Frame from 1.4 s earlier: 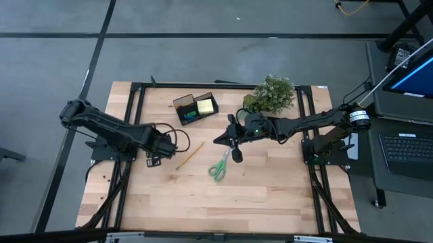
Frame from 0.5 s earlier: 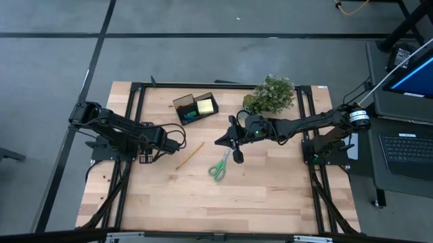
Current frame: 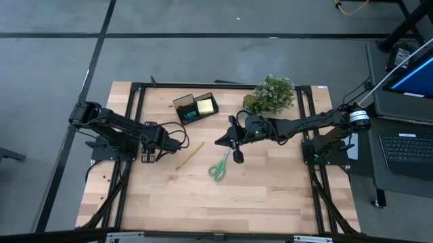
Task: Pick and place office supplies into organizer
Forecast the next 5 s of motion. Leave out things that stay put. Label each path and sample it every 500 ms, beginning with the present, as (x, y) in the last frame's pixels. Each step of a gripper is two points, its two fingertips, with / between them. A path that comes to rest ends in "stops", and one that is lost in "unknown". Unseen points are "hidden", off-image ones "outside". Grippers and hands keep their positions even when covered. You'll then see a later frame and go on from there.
robot's left gripper: (147, 140)/(146, 147) (146, 139)/(146, 145) (146, 139)/(146, 145) (144, 139)/(144, 146) (144, 139)/(144, 146) (143, 141)/(144, 145) (144, 141)/(144, 141) (156, 134)/(156, 135) (171, 120)/(172, 121) (187, 102)/(187, 103) (192, 98)/(193, 99)

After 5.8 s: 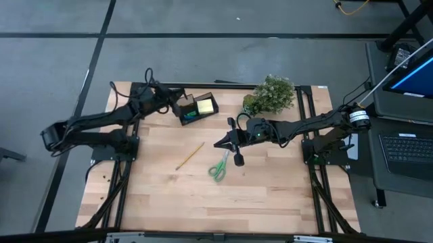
black marker: (185, 95) (186, 96) (188, 98) (186, 100) (183, 103) stops
robot's left gripper: (184, 90)/(184, 91) (186, 92)/(186, 93) (189, 96)/(190, 97) (188, 94)/(191, 98) (188, 106)/(190, 111) (185, 130)/(187, 135) (183, 157)/(184, 162) (180, 166)/(181, 172) (182, 157)/(185, 162) stops
robot's right gripper: (214, 147)/(214, 146) (214, 147)/(214, 146) (214, 147)/(214, 146) (215, 147)/(214, 146) (215, 147)/(215, 146) (217, 155)/(217, 154) (223, 165)/(223, 165) stops

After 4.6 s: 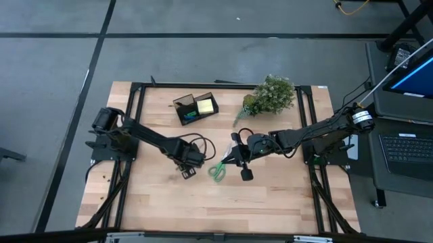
yellow pencil: (190, 156) (190, 156) (190, 156) (190, 156) (190, 156) (190, 155) (189, 154) (188, 152) (187, 151) hidden (177, 123)
robot's left gripper: (183, 159)/(185, 164) (184, 159)/(186, 163) (185, 160)/(187, 164) (184, 160)/(187, 164) (185, 161)/(186, 163) (185, 162)/(186, 163) (185, 162)/(185, 163) (185, 159)/(186, 160) (185, 153)/(185, 153) (184, 136)/(185, 137) (169, 128)/(170, 128)

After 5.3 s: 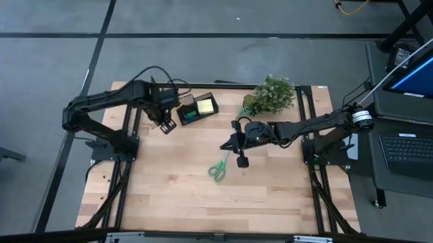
yellow pencil: (168, 116) (176, 109) (178, 104) (177, 104) (176, 103) (173, 105) (168, 109) (166, 110) (170, 108) (175, 106) (179, 104)
robot's left gripper: (162, 120)/(163, 121) (171, 112)/(171, 113) (172, 108)/(173, 109) (172, 108)/(173, 109) (170, 106)/(171, 107) (168, 108)/(168, 109) (163, 110)/(163, 111) (159, 115)/(159, 116) (163, 115)/(164, 116) (168, 111)/(169, 112) (175, 107)/(175, 108)
robot's right gripper: (220, 149)/(220, 148) (220, 141)/(220, 140) (221, 141)/(221, 140) (221, 141)/(221, 140) (221, 137)/(221, 136) (221, 137)/(221, 136) (221, 137)/(221, 136) (221, 137)/(221, 136) (221, 137)/(221, 136) (221, 136)/(221, 135) (211, 129)/(211, 127)

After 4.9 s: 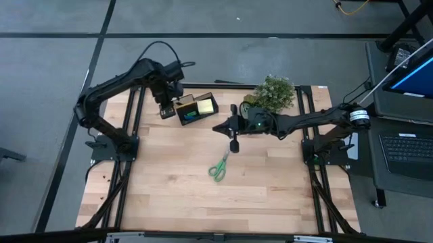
yellow pencil: (177, 105) (185, 103) (193, 102) (192, 102) (191, 103) (191, 103) (192, 103) (192, 104) (192, 104) (191, 99) (189, 94)
robot's left gripper: (170, 110)/(170, 111) (181, 104)/(181, 105) (184, 106)/(184, 107) (181, 109)/(181, 110) (180, 110)/(180, 111) (179, 111)/(179, 112) (179, 111)/(179, 112) (179, 111)/(179, 112) (179, 109)/(179, 111) (182, 94)/(182, 98) (174, 96)/(174, 98)
robot's right gripper: (213, 130)/(213, 128) (207, 121)/(207, 120) (203, 125)/(203, 123) (198, 116)/(198, 115) (189, 115)/(188, 114) (192, 108)/(188, 103) (191, 105)/(189, 101) (191, 103)/(190, 102) (194, 102)/(194, 101) (200, 101)/(200, 100) (183, 94)/(183, 92)

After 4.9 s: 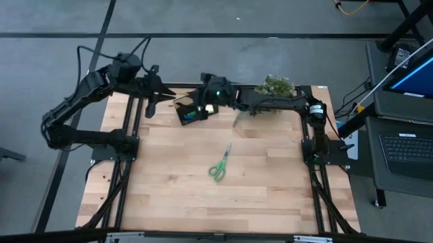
robot's left gripper: (176, 95)/(176, 97) (171, 92)/(171, 95) (175, 96)/(175, 98) (184, 91)/(184, 94) (185, 88)/(185, 91) (190, 91)/(190, 96) (181, 89)/(181, 94) (187, 95)/(187, 101) (189, 93)/(189, 100) stops

